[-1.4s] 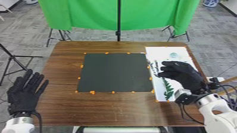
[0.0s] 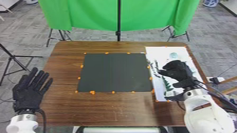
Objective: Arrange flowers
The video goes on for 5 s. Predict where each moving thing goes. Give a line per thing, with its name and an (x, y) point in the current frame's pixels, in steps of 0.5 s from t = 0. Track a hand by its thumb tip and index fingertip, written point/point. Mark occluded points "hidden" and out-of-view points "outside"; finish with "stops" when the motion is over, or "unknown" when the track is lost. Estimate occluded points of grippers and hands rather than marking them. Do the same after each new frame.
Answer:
green fern leaf: (168, 89) (168, 89) (168, 89) (166, 86) (164, 83) (164, 79) (158, 66) hidden hidden hidden hidden
left hand: (51, 79)/(48, 74) (52, 80)/(48, 74) (53, 81)/(49, 75) (53, 82)/(49, 76) (53, 83)/(50, 78) (53, 84)/(50, 79) (54, 85)/(50, 79) (55, 83)/(52, 78) (61, 79)/(58, 74) (66, 80)/(63, 75) (65, 80)/(62, 76)
right hand: (158, 72)/(163, 68) (160, 80)/(166, 73) (161, 87)/(170, 78) (163, 89)/(168, 79) (164, 87)/(166, 78) (163, 82)/(167, 74) (151, 68)/(154, 59) (119, 66)/(120, 55) (98, 72)/(98, 60) (89, 81)/(87, 71) (80, 83)/(81, 73)

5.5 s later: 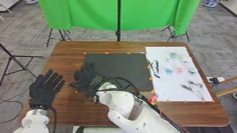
green fern leaf: hidden (91, 82) (92, 82) hidden (96, 85) (97, 83) stops
left hand: (64, 81)/(61, 76) (67, 81)/(64, 76) (68, 82)/(65, 76) (65, 84)/(62, 78) (64, 85)/(61, 79) (66, 86)/(62, 81) (67, 86)/(64, 81) (67, 87)/(64, 82) (65, 87)/(61, 82) (61, 86)/(58, 81) (57, 84)/(53, 79)
right hand: (70, 85)/(75, 75) (76, 93)/(80, 81) (77, 92)/(81, 81) (75, 91)/(81, 80) (81, 101)/(85, 89) (85, 103)/(88, 91) (85, 101)/(88, 89) (84, 100)/(88, 88) (106, 77)/(112, 70) (149, 63)/(158, 58) (200, 80)/(214, 74)

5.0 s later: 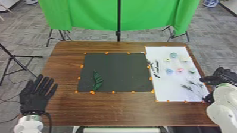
branching sprig with pale buds: (194, 89) (194, 89) (195, 90) (185, 78) (162, 67) (124, 73) (112, 79) (110, 81) (111, 81) (111, 80) (112, 79)
left hand: (57, 84)/(53, 79) (55, 85)/(51, 80) (56, 86)/(51, 81) (57, 87)/(53, 82) (59, 88)/(55, 83) (63, 86)/(59, 81) (67, 84)/(63, 79) (66, 85)/(62, 80) (64, 87)/(61, 82) stops
right hand: (200, 80)/(214, 74) (194, 91)/(202, 83) (197, 91)/(202, 85) (191, 81)/(192, 76) (171, 72)/(169, 66) (129, 77)/(128, 71) (115, 79)/(116, 74) (111, 80)/(111, 75) (107, 87)/(109, 81) (107, 91)/(109, 83) (112, 87)/(111, 80)

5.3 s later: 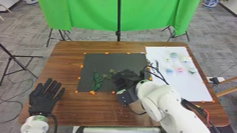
left hand: (64, 88)/(60, 83) (64, 88)/(61, 83) (64, 88)/(61, 83) (65, 88)/(62, 83) (66, 88)/(62, 83) (66, 88)/(62, 83) (66, 88)/(63, 83) (66, 89)/(63, 83) (66, 89)/(62, 83) (67, 89)/(63, 83) (69, 86)/(65, 81)
right hand: (114, 85)/(113, 78) (115, 81)/(118, 75) (114, 81)/(119, 75) (113, 87)/(117, 80) (110, 88)/(115, 82) (106, 88)/(111, 81) (102, 88)/(108, 80) (100, 89)/(106, 80) (100, 83)/(106, 74) (129, 64)/(134, 57) (158, 58)/(163, 49)

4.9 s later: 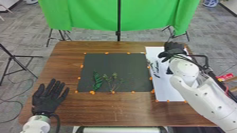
dark forked flower sprig: (154, 69) (154, 69) (153, 69) (151, 72) (143, 76) (135, 80) (130, 81) stops
left hand: (68, 88)/(64, 83) (72, 78)/(68, 72) (72, 78)/(68, 72) (72, 84)/(69, 78) (73, 85)/(69, 80) (73, 87)/(69, 81) (72, 87)/(69, 82) (71, 87)/(67, 82) (69, 88)/(66, 83) (68, 88)/(64, 84) (67, 89)/(63, 84)
right hand: (159, 56)/(165, 46) (153, 67)/(157, 58) (153, 69)/(156, 61) (152, 70)/(156, 64) (144, 75)/(146, 68) (136, 79)/(137, 73) (133, 81)/(133, 76) (134, 82)/(134, 76) (136, 84)/(138, 77) (140, 84)/(147, 78) (145, 81)/(153, 75)

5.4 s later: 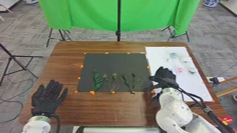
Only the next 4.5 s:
small blue flower: (168, 71) (168, 71) (169, 71) (167, 72) (144, 61) (104, 67) (86, 79) hidden hidden (88, 81)
left hand: (67, 89)/(62, 84) (68, 89)/(63, 84) (70, 89)/(65, 84) (71, 89)/(65, 84) (72, 89)/(68, 84) (70, 88)/(67, 83) (69, 87)/(67, 83) (70, 87)/(68, 82) (71, 87)/(69, 82) (70, 88)/(67, 83)
right hand: (150, 78)/(157, 72) (162, 75)/(166, 66) (168, 76)/(170, 68) (166, 75)/(167, 68) (145, 65)/(145, 58) (105, 70)/(103, 62) (86, 81)/(82, 72) (86, 81)/(82, 72) (87, 81)/(82, 72) (89, 83)/(86, 73)

